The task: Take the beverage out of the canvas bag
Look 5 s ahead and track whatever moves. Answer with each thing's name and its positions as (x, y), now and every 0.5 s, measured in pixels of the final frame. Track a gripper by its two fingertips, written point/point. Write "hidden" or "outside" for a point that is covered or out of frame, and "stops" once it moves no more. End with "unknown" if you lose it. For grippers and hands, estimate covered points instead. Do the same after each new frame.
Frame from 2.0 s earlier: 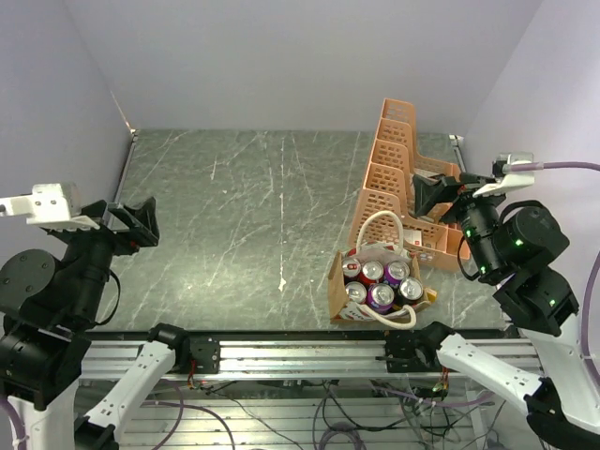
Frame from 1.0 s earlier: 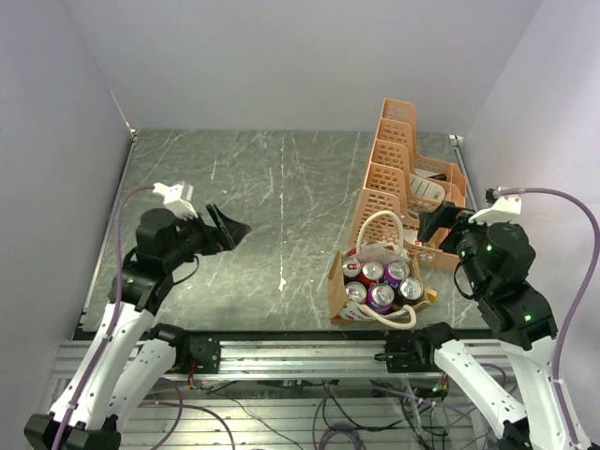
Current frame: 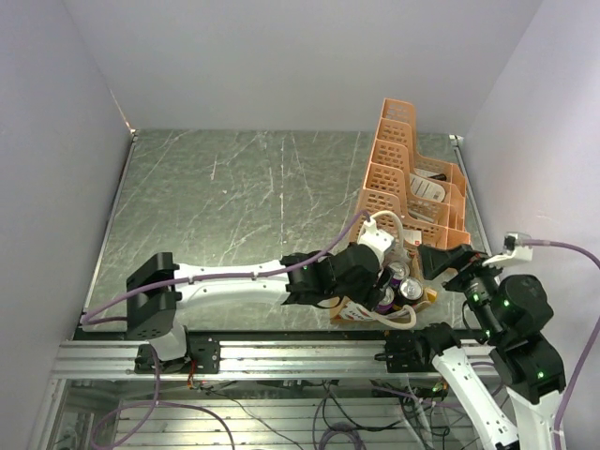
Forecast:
robot's left gripper: (363, 278)/(384, 295) (356, 273)/(378, 290) (339, 269)/(364, 286) (336, 262)/(365, 278) (341, 262)/(361, 273) (340, 262)/(363, 274) (342, 263)/(361, 274) (344, 263)/(362, 275) (346, 256)/(365, 269) (346, 242)/(366, 255) (301, 218)/(323, 226)

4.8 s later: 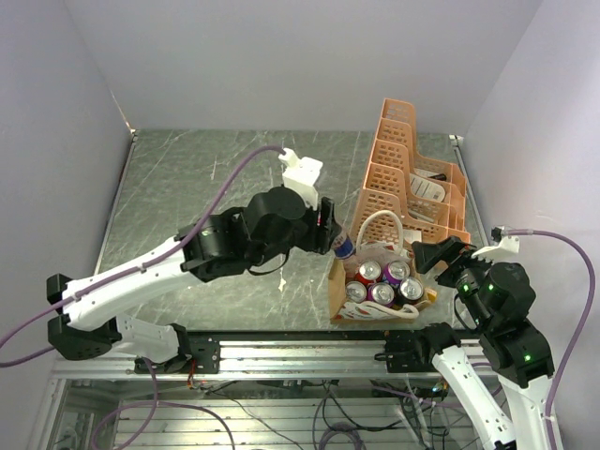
blue and silver Red Bull can: (339, 242) hidden hidden (243, 172) (225, 167) (222, 175) stops
robot's left gripper: (319, 218)/(341, 227) (236, 230)/(260, 234) (218, 205)/(240, 205) (229, 151)/(250, 150) (207, 156)/(226, 154) (213, 167)/(231, 166) (214, 169)/(231, 169) (204, 161)/(233, 161) (267, 167)/(296, 174) (332, 267)/(352, 289) (369, 270)/(381, 281)

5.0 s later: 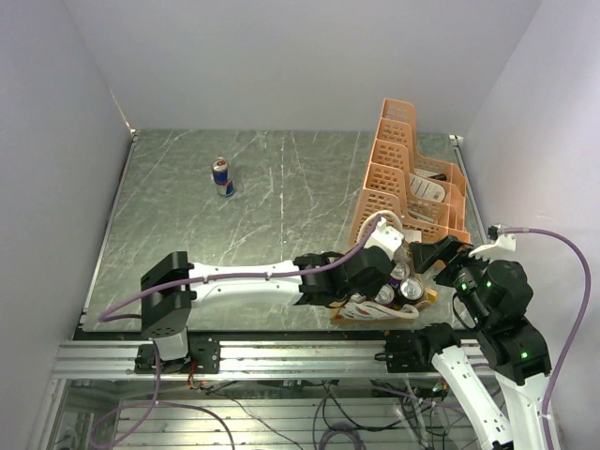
red cola can: hidden hidden hidden hidden hidden hidden hidden hidden hidden (348, 259) (280, 235)
robot's left gripper: (370, 271)/(382, 281) (367, 269)/(384, 280) (357, 262)/(382, 276) (361, 260)/(388, 274) (359, 263)/(384, 275) (358, 264)/(384, 275) (357, 263)/(384, 274) (359, 264)/(382, 274) (361, 255)/(384, 266) (353, 233)/(379, 246) (290, 205)/(319, 213)

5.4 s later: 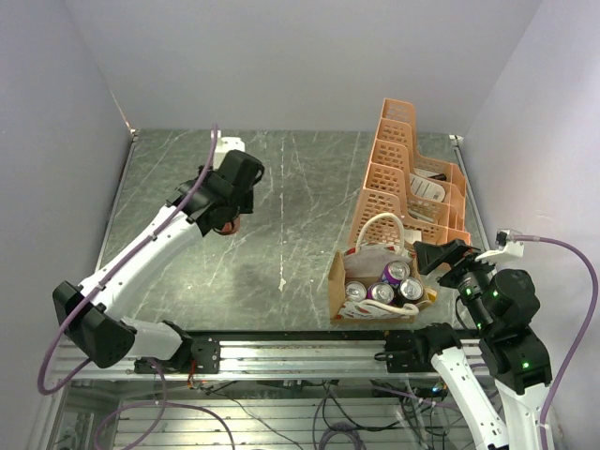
red cola can: (227, 217) (211, 205) (215, 203) (216, 201) stops
robot's left gripper: (213, 199)/(240, 199) (187, 188)/(211, 185) (205, 192)/(227, 191) (205, 189)/(227, 188) (207, 189)/(229, 188) (198, 171)/(228, 169) (283, 221)/(304, 233) (359, 265)/(367, 278) (393, 279)/(398, 297) (404, 280)/(409, 308) (410, 283)/(414, 306)

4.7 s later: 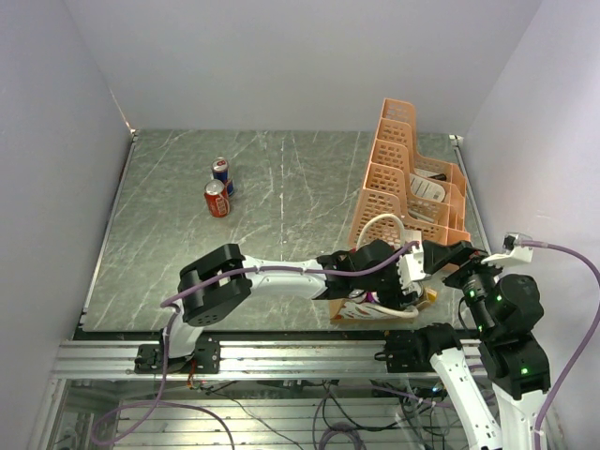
black and yellow can: (409, 292) (409, 292) (400, 292) (395, 273) (391, 253) (319, 224) hidden hidden hidden hidden hidden
robot's left gripper: (408, 279)/(413, 308) (410, 284)/(414, 306) (401, 282)/(406, 305) (400, 275)/(407, 297) (389, 236)/(401, 260) (311, 201)/(333, 218) (226, 246)/(251, 250) (189, 227)/(212, 220) (201, 217)/(222, 212) (201, 213)/(222, 208) (194, 211)/(223, 200)

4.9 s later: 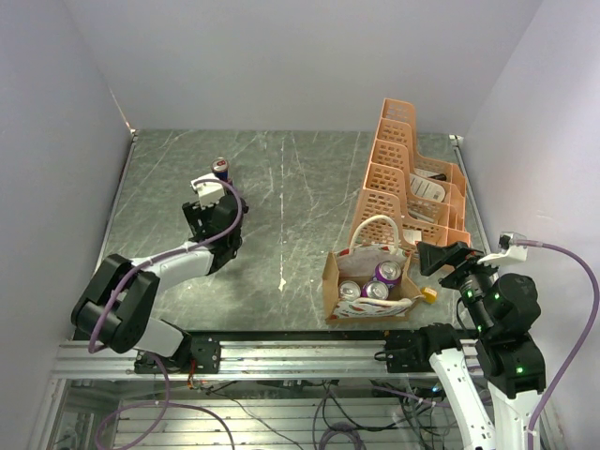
purple soda can: (387, 274) (387, 274) (387, 274) (387, 274) (387, 274) hidden hidden hidden hidden hidden (387, 262)
robot's left gripper: (195, 213)/(222, 202) (188, 212)/(216, 196) (231, 215)/(257, 210) (315, 245)/(337, 257) (376, 263)/(393, 279) (378, 266)/(400, 286) (380, 262)/(404, 284) (376, 264)/(400, 286) (379, 263)/(401, 281) (379, 261)/(398, 277) (381, 242)/(403, 257)

